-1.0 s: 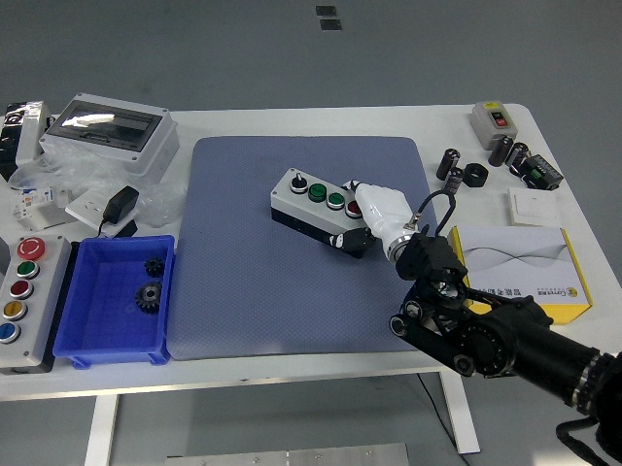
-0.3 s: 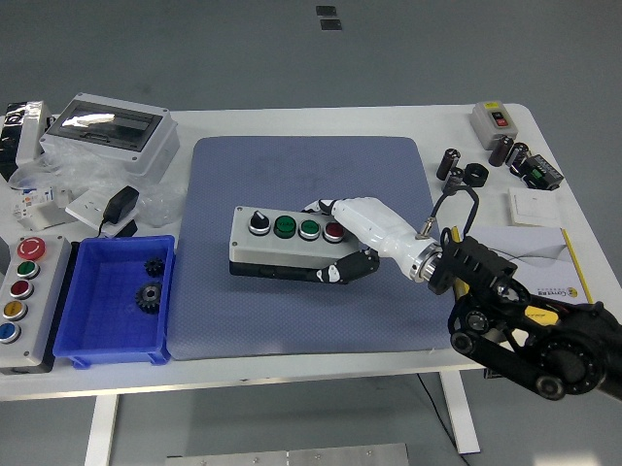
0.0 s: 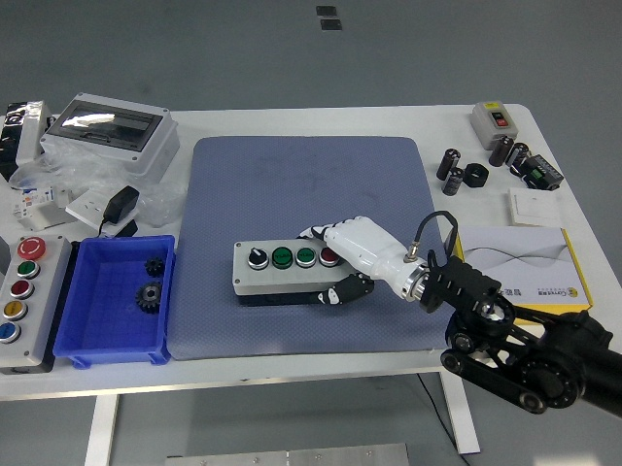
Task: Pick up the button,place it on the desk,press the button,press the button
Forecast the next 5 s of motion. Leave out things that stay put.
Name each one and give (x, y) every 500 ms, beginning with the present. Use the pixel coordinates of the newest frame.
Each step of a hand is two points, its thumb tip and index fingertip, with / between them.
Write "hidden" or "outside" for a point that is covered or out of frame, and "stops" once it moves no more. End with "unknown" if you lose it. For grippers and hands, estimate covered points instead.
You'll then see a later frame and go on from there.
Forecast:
grey four-button control box: (294, 272) (301, 272) (306, 271) (306, 270) (309, 265) stops
white and black robot hand: (317, 297)/(298, 237) (322, 297)/(308, 239) (327, 296)/(312, 238) (323, 294)/(305, 231) (322, 271)/(305, 218) (344, 244)/(329, 187) (388, 245)/(369, 188) (352, 256)/(327, 232) (339, 254)/(317, 246) (340, 257)/(319, 246) (318, 209)/(293, 196)

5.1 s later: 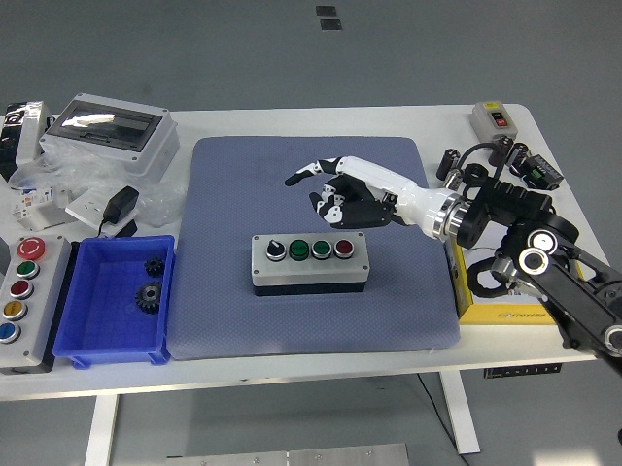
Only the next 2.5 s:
white and black robot hand: (313, 197)/(286, 183) (389, 192)/(367, 152) (511, 191)/(517, 139) (589, 157)/(578, 123) (620, 137)/(578, 119) (620, 130)/(563, 119)

